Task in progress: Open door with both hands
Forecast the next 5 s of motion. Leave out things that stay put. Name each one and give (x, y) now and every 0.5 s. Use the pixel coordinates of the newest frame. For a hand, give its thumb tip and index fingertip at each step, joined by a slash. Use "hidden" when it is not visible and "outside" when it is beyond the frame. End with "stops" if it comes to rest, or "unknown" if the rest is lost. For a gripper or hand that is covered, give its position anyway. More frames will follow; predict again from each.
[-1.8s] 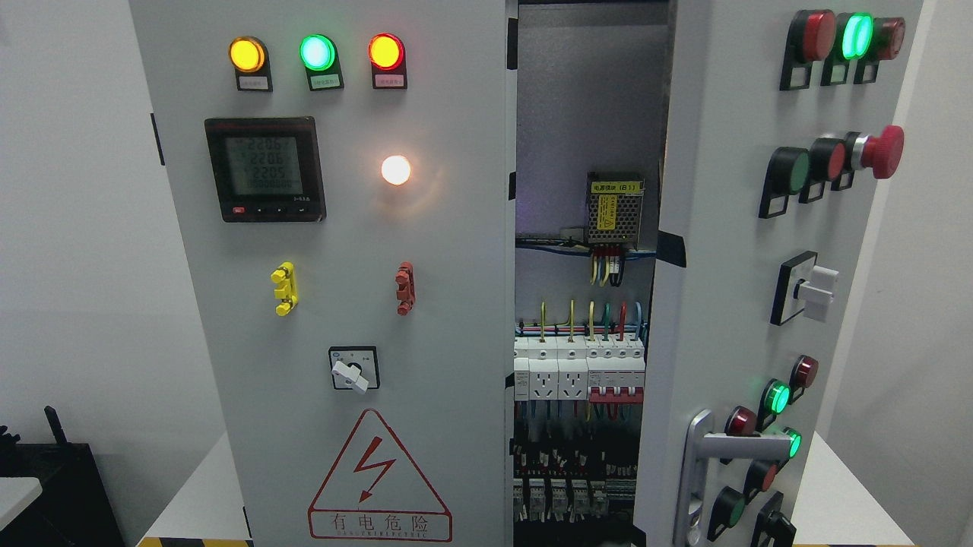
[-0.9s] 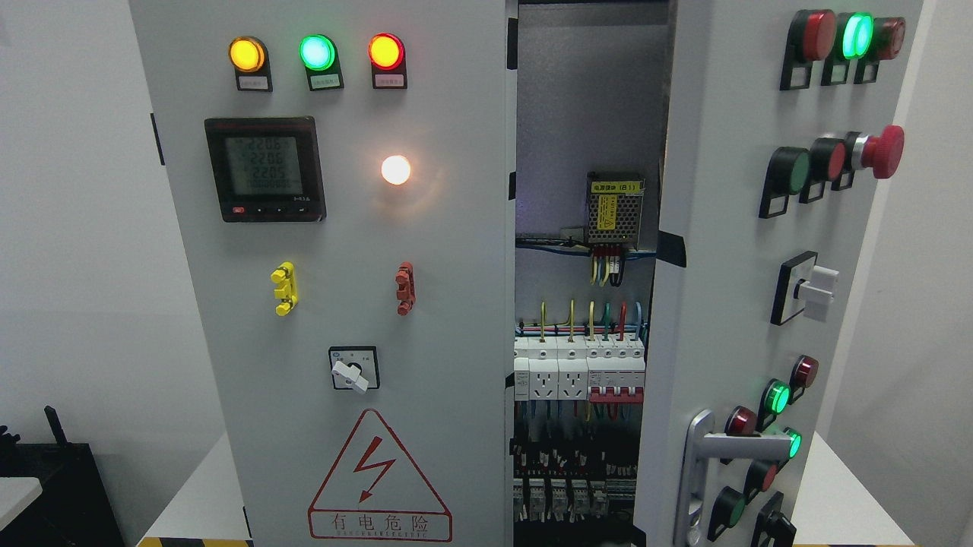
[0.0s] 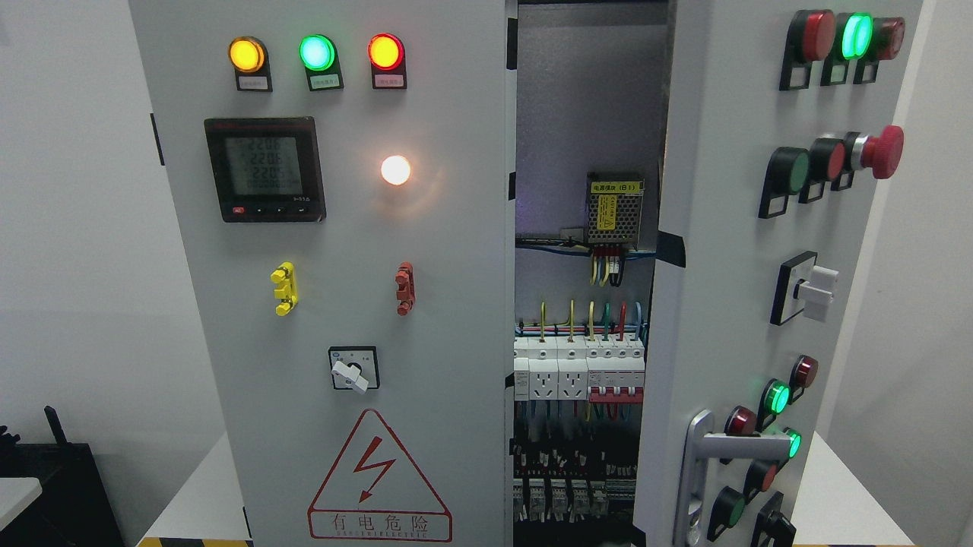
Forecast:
left robot hand: outside outside outside outside outside outside outside (0, 456)/(103, 457) (0, 435)/(126, 438) (3, 395)/(162, 403) (8, 337)/(193, 356)

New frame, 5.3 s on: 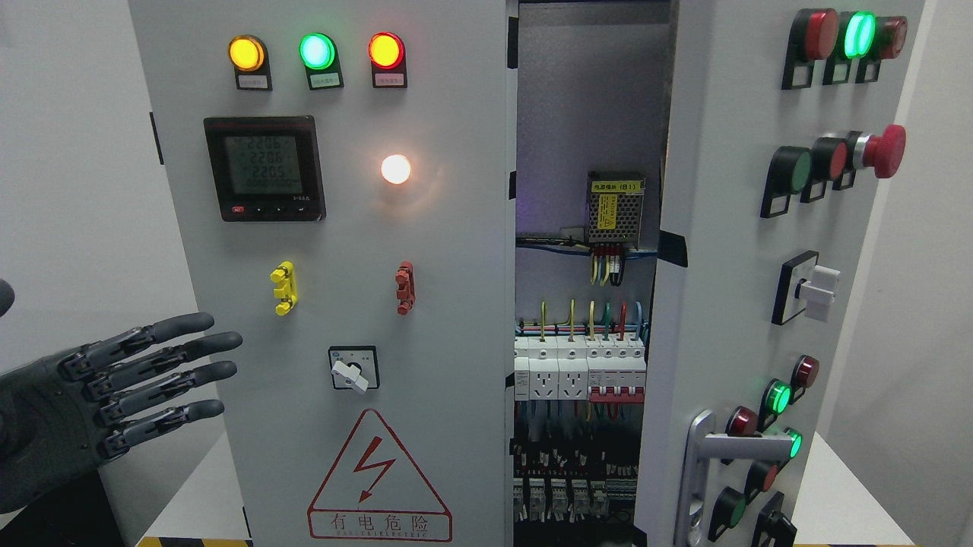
grey cabinet door with push buttons and lever handle: (772, 277) (772, 277) (772, 277) (772, 277) (772, 277) (772, 277) (772, 277) (772, 277) (776, 277) (784, 278) (825, 281)
left robot hand: (8, 290)/(210, 321) (35, 243)/(243, 284) (78, 207)/(284, 257) (181, 215)/(361, 273) (284, 223)/(437, 289) (379, 227)/(511, 301) (436, 208)/(574, 288) (484, 181)/(628, 262) (538, 168)/(674, 247) (604, 166)/(723, 246) (677, 176)/(809, 261)

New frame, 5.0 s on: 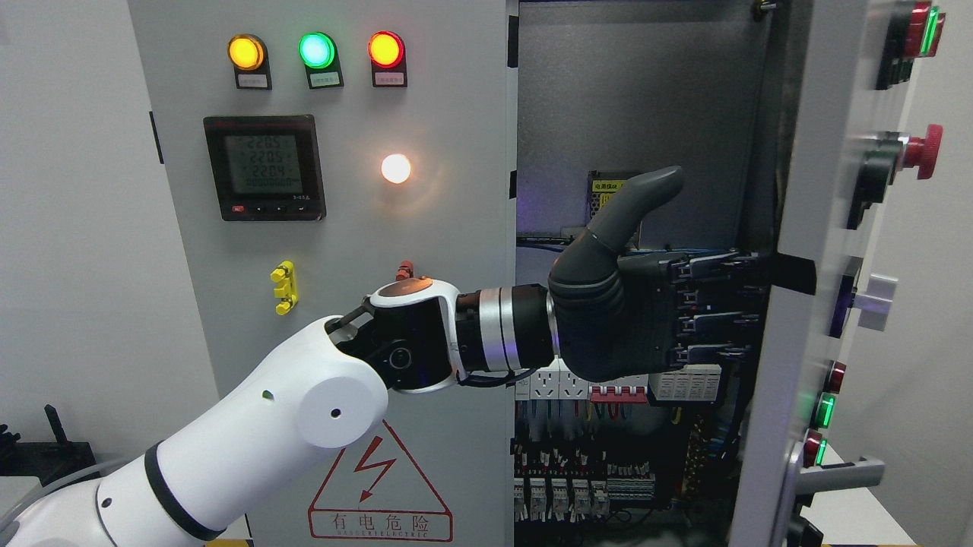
grey cabinet door with push buttons and lever handle: (825, 281) (877, 289) (905, 294) (919, 298) (929, 300) (938, 301) stops
left robot hand: (678, 176)/(810, 261) (763, 186)/(913, 275) (839, 189)/(967, 283) (907, 185)/(971, 285) (959, 180)/(971, 287) (971, 198)/(971, 308) (971, 246)/(971, 357) (971, 270)/(971, 381) (971, 278)/(971, 387) (971, 266)/(971, 365) (947, 245)/(971, 328)

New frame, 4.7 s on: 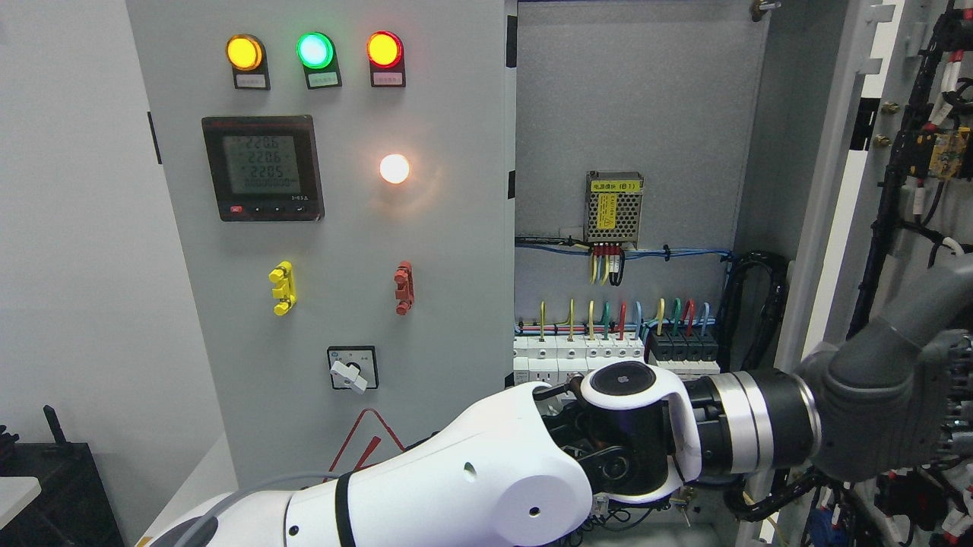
left robot hand: (971, 260)/(971, 354) (929, 234)/(971, 310) (789, 261)/(872, 323) (656, 296)/(769, 345) (568, 391)/(672, 436) (494, 501)/(586, 533) outside outside outside outside outside

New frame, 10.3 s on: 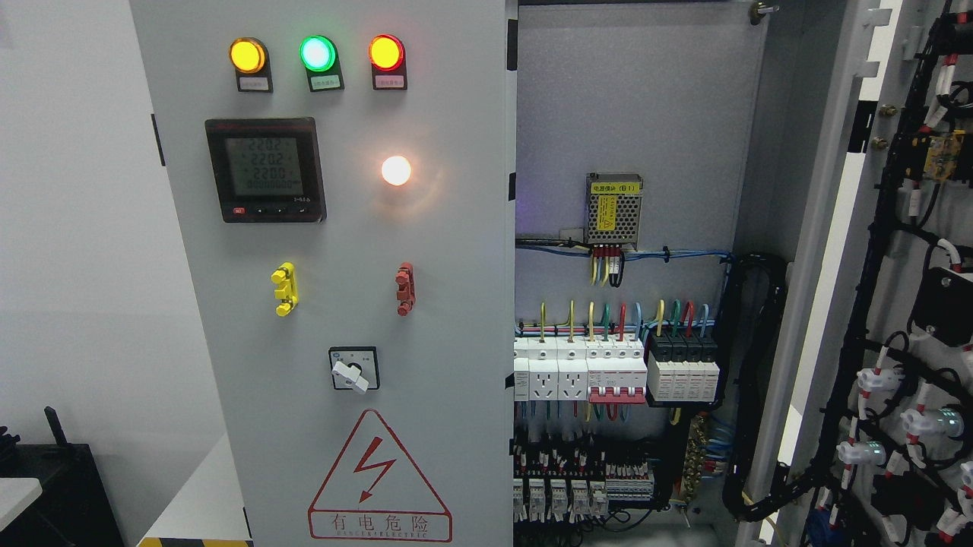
right robot hand: outside outside outside outside outside outside outside outside outside (607, 545)/(581, 523) (599, 545)/(572, 500)

